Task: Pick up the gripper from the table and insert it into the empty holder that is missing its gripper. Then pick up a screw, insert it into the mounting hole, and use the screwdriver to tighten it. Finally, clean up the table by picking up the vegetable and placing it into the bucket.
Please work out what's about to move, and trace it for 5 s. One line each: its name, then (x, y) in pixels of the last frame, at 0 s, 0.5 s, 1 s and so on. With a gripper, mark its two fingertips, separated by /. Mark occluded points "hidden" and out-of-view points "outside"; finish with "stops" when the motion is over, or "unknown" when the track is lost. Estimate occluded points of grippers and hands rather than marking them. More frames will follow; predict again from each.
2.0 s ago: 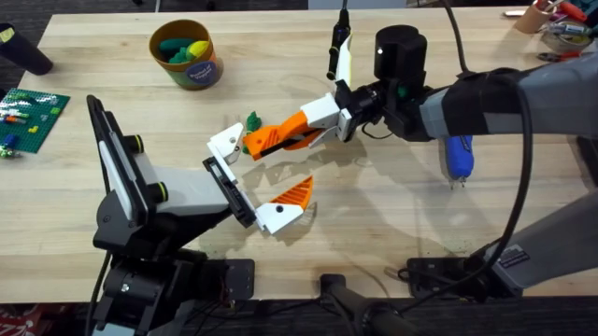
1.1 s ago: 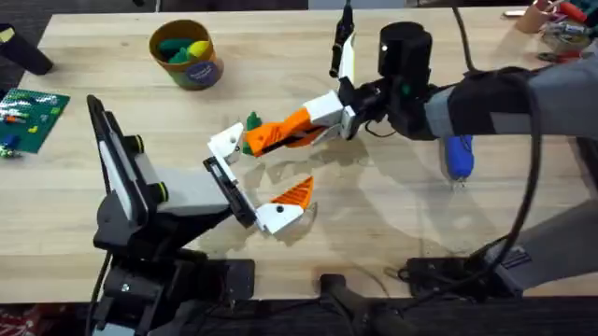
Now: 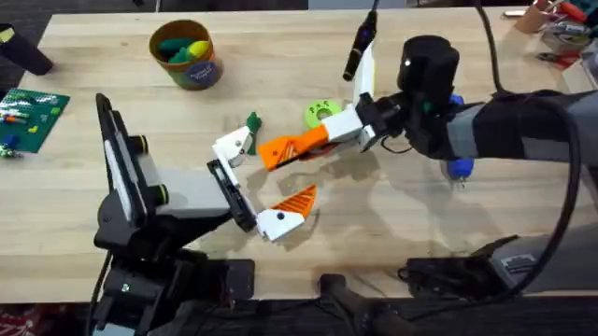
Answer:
orange gripper finger piece: (279, 151) (272, 161) (271, 156) (267, 153) (265, 152) (265, 152) (265, 152) (265, 147) (260, 146) (260, 147) (256, 169)
robot's right gripper: (299, 149)/(299, 149) (292, 158)/(292, 158) (289, 153)/(289, 153) (286, 151)/(286, 151) (284, 150)/(284, 150) (284, 150)/(284, 150) (284, 151)/(284, 151) (282, 146)/(282, 146) (275, 145)/(275, 145) (276, 147)/(276, 147) (275, 167)/(275, 167)

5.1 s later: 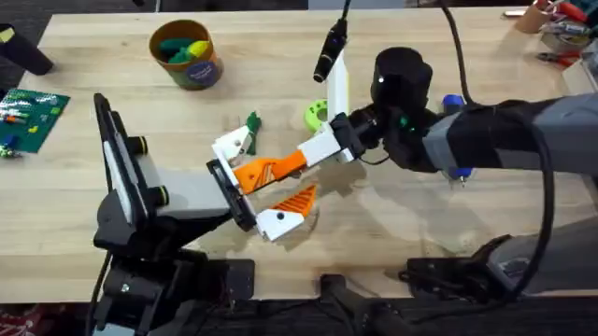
orange gripper finger piece: (255, 174) (255, 162) (255, 159) (253, 155) (252, 149) (251, 143) (249, 139) stops
robot's right gripper: (276, 172)/(276, 172) (275, 161)/(275, 161) (273, 156)/(273, 156) (270, 150)/(270, 150) (271, 140)/(271, 140) (265, 140)/(265, 140) (259, 139)/(259, 139) (258, 137)/(258, 137) (256, 134)/(256, 134) stops

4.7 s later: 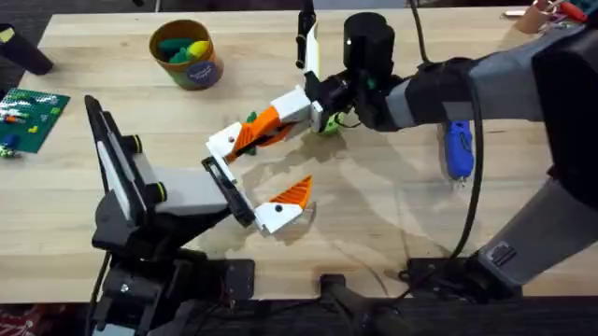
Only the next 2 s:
robot's right gripper: (254, 133)/(254, 133) (253, 133)/(253, 133) (253, 133)/(253, 133) (253, 133)/(253, 133) (240, 118)/(250, 140)

